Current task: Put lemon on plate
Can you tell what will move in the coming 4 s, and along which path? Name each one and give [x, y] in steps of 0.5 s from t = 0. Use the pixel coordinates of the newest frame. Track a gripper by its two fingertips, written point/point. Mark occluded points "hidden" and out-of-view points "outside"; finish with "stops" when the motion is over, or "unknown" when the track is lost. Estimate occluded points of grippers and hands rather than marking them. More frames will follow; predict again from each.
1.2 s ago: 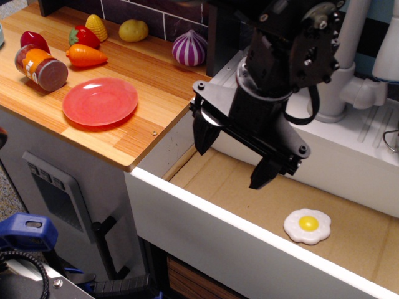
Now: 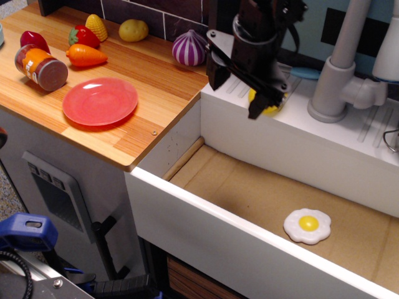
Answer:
yellow lemon: [267, 98] [268, 98] [269, 97] [270, 97] [258, 89] [234, 81] [167, 82] [101, 83] [88, 89]
black robot gripper: [214, 89]/[251, 118] [226, 91]/[261, 118] [239, 93]/[271, 118] [252, 94]/[282, 118] [243, 88]/[271, 111] [218, 82]/[247, 104] [152, 82]/[183, 105] [87, 83]/[119, 105] [74, 87]/[106, 110]

